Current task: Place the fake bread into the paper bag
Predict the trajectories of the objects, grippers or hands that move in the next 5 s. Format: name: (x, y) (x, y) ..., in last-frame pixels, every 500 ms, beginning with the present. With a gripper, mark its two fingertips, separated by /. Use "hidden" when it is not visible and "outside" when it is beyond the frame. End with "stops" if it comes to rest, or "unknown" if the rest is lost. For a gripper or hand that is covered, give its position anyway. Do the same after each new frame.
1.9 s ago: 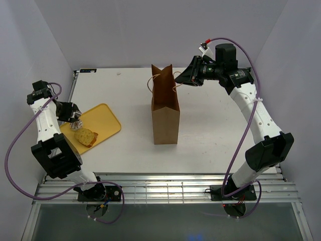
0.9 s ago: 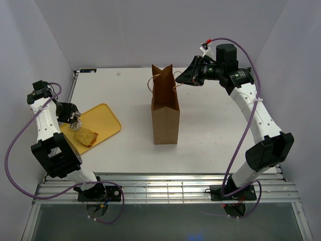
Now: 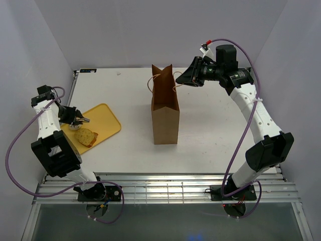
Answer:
white drizzled donut: (75, 124) (74, 124) (75, 110) (91, 84) (132, 56) (167, 58) (166, 76) (165, 82) (169, 86) (167, 107) (168, 109)
metal tongs: (79, 121) (78, 121) (78, 111) (89, 90) (122, 68) (154, 72) (154, 88) (152, 94) (151, 94) (152, 90) (138, 72)
robot's left gripper: (81, 123)/(82, 119) (81, 123)/(82, 119) (79, 114)/(80, 110) (84, 94)/(84, 90) (127, 70)/(128, 66) (158, 75)/(159, 71) (157, 91)/(159, 87) (155, 97)/(156, 92) (154, 99)/(155, 92) (155, 94)/(156, 88) (139, 72)/(140, 66)

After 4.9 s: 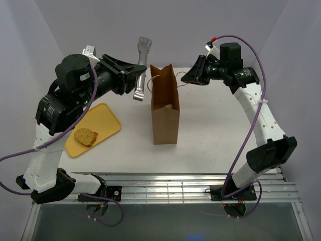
metal tongs: (142, 69) (118, 92) (100, 117) (94, 126) (91, 127) (91, 124) stops
robot's left gripper: (145, 74)/(146, 67) (120, 93)/(122, 88) (102, 123)/(105, 119) (94, 130)/(98, 127) (89, 133)/(95, 130) (90, 127)/(95, 124) (90, 130)/(97, 126) (92, 129)/(99, 125) stops
robot's right gripper: (182, 79)/(183, 80) (182, 80)/(183, 81) (180, 85)/(181, 86) stops

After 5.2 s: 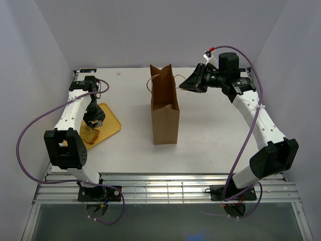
slice of fake bread: (89, 134) (86, 133) (88, 125) (107, 84) (141, 29) (163, 53) (165, 73) (165, 86) (168, 90) (173, 100) (172, 108)
metal tongs: (94, 125) (94, 129) (94, 122) (103, 93) (119, 60) (135, 76) (140, 91) (142, 100) (142, 99) (141, 95) (138, 83)
robot's left gripper: (92, 128)/(99, 125) (94, 133)/(97, 131) (95, 127)/(97, 126) (105, 96)/(107, 94) (119, 66)/(119, 64) (133, 83)/(133, 81) (139, 96)/(140, 94) (141, 105)/(142, 103) (140, 105)/(142, 102) (140, 105)/(142, 102) (138, 85)/(139, 83)

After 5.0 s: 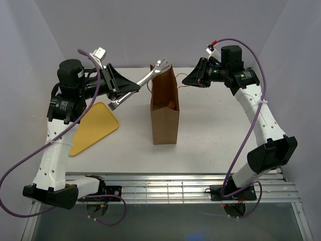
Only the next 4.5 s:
metal tongs: (140, 84) (119, 72) (122, 110) (127, 116) (130, 123) (132, 126) (135, 126) stops
robot's left gripper: (138, 89)/(140, 86) (116, 79)/(121, 77) (120, 114)/(124, 112) (126, 116)/(131, 115) (127, 127)/(132, 127) (131, 130)/(136, 129) (128, 130)/(141, 128) (123, 132)/(137, 129) (128, 127)/(140, 120) (132, 131)/(139, 125)
robot's right gripper: (183, 82)/(184, 82) (183, 80)/(185, 81) (183, 82)/(190, 86) (187, 92)/(196, 97) (192, 108)/(201, 112) (194, 115)/(203, 120) (194, 117)/(204, 121) (193, 119)/(205, 124) (196, 129)/(209, 134) (195, 139)/(205, 140)

